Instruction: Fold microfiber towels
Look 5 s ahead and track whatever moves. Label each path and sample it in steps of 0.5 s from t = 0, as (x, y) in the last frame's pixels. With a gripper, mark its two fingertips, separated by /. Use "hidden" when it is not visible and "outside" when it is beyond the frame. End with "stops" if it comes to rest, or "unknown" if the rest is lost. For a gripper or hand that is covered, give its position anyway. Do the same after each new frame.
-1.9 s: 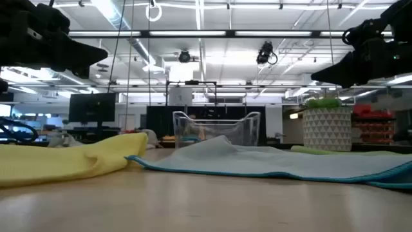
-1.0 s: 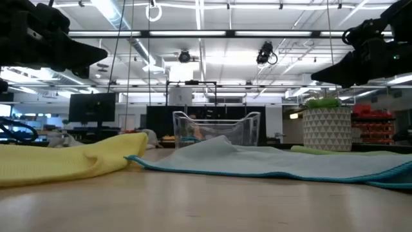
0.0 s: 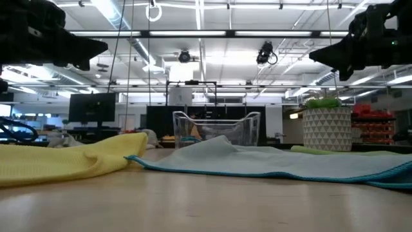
robot's left gripper: (107, 48)/(105, 47) (106, 38)/(106, 37) (107, 45)/(106, 45) (107, 49)/(106, 49) (106, 57)/(106, 56) (102, 54)/(102, 53) (101, 53)/(100, 52) (101, 61)/(100, 60) (100, 78)/(99, 78) stops
robot's right gripper: (308, 57)/(308, 57) (301, 43)/(301, 43) (271, 37)/(271, 39) (270, 22)/(268, 30) (268, 40)/(268, 40) (281, 0)/(276, 12) outside/(278, 10) (270, 22)/(270, 23) (243, 10)/(240, 19) (252, 66)/(247, 79) (228, 110)/(227, 113)

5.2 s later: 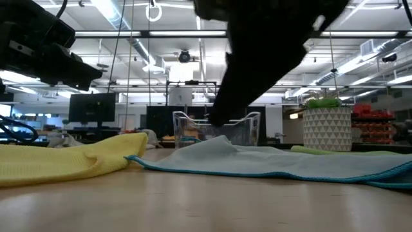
gray towel with teal trim: (274, 162) (274, 162) (274, 162) (251, 130) (237, 103) (270, 113) (291, 121) (291, 120) (292, 120) (296, 125) (300, 131)
robot's left gripper: (99, 77)/(99, 76) (100, 77)/(99, 76) (100, 76)/(99, 76) (99, 76)/(99, 76) (100, 77)/(99, 76) (110, 88)/(109, 88) (145, 104)/(140, 105) (170, 126)/(167, 131) (185, 140)/(181, 150) (182, 149)/(181, 149) (151, 126)/(151, 126)
robot's right gripper: (215, 124)/(216, 125) (213, 159)/(215, 157) (219, 178)/(221, 174) (206, 102)/(207, 103) (247, 9)/(248, 10) (309, 48)/(309, 48) (316, 50)/(317, 50) (315, 48)/(316, 48) (315, 46)/(315, 47) (315, 46)/(315, 47) (317, 50)/(317, 50)

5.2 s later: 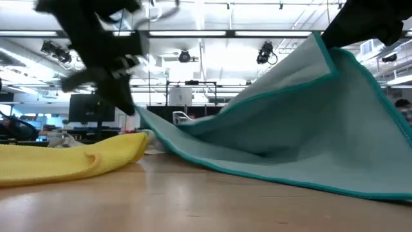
gray towel with teal trim: (301, 134) (288, 140) (267, 142) (232, 151) (216, 150) (216, 150) (216, 150) (223, 148) (220, 146) (211, 145) (208, 149)
robot's left gripper: (131, 113)/(131, 113) (100, 108)/(100, 108) (81, 104)/(81, 104) (66, 101)/(65, 101) (43, 94)/(42, 94) (50, 94)/(49, 94) (50, 94)/(49, 94) (52, 93)/(51, 93) (52, 93)/(52, 93) (53, 93)/(51, 93) (54, 90)/(46, 89)
robot's right gripper: (315, 53)/(316, 54) (298, 75)/(299, 75) (294, 100)/(298, 99) (295, 113)/(304, 110) (324, 105)/(322, 104) (302, 131)/(309, 133) (291, 143)/(297, 146) (269, 118)/(270, 119) (243, 105)/(243, 105) (262, 127)/(262, 127) (266, 132)/(272, 133)

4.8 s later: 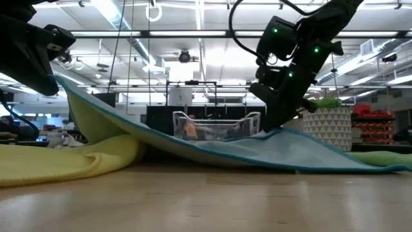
gray towel with teal trim: (209, 144) (203, 152) (196, 153) stops
robot's left gripper: (52, 93)/(51, 93) (55, 90)/(40, 89) (89, 104)/(88, 105) (130, 135)/(130, 135) (137, 144)/(137, 144) (140, 142)/(140, 142) (123, 114)/(117, 113) (79, 118)/(46, 119) (68, 117)/(41, 117) (57, 125)/(2, 137) (56, 122)/(54, 123)
robot's right gripper: (266, 131)/(268, 132) (279, 108)/(287, 109) (311, 89)/(311, 90) (293, 106)/(293, 106) (292, 114)/(292, 114) (316, 128)/(315, 129) (351, 120)/(343, 124) (360, 115)/(343, 122) (355, 113)/(339, 120) (361, 108)/(337, 117) (379, 129)/(351, 130)

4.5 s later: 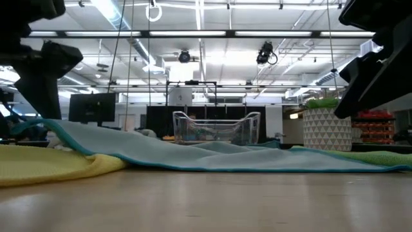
gray towel with teal trim: (196, 153) (197, 153) (198, 152) (198, 150) (204, 122) (217, 108) (234, 117) (246, 142) (237, 149) (235, 154) (234, 155)
robot's left gripper: (57, 125)/(2, 137) (56, 122)/(54, 123) (56, 122)/(55, 122) (55, 122)/(54, 122) (29, 76)/(28, 76) outside (91, 67)/(91, 67) (114, 116)/(114, 116) (117, 117)/(114, 117) (104, 97)/(99, 92) (120, 87)/(120, 87)
robot's right gripper: (361, 108)/(337, 117) (379, 129)/(351, 130) outside/(387, 155) (390, 173)/(385, 172) outside outside (344, 66)/(344, 66) (315, 103)/(315, 103) (299, 101)/(298, 102) (281, 86)/(280, 88) (306, 143)/(306, 143)

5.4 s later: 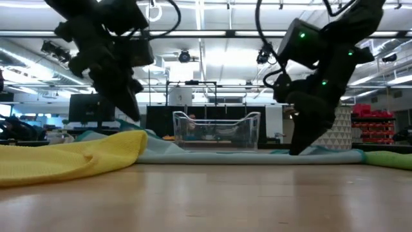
gray towel with teal trim: (230, 155) (227, 152) (228, 152) (221, 152) (218, 152) (218, 151) (218, 151) (216, 154) stops
robot's left gripper: (137, 121)/(137, 121) (141, 129)/(141, 129) (135, 155)/(134, 155) (125, 157)/(125, 157) (115, 127)/(114, 126) (82, 121)/(81, 121) (53, 75)/(53, 75) (92, 97)/(92, 96) (123, 121)/(123, 121) (119, 133)/(119, 133) (79, 124)/(79, 124)
robot's right gripper: (294, 159)/(295, 159) (272, 145)/(273, 145) (260, 119)/(260, 119) (269, 155)/(270, 155) (252, 128)/(252, 128) (204, 104)/(205, 105) (165, 155)/(166, 155) (245, 133)/(245, 133) (267, 99)/(267, 99) (268, 147)/(268, 147) (257, 152)/(257, 152)

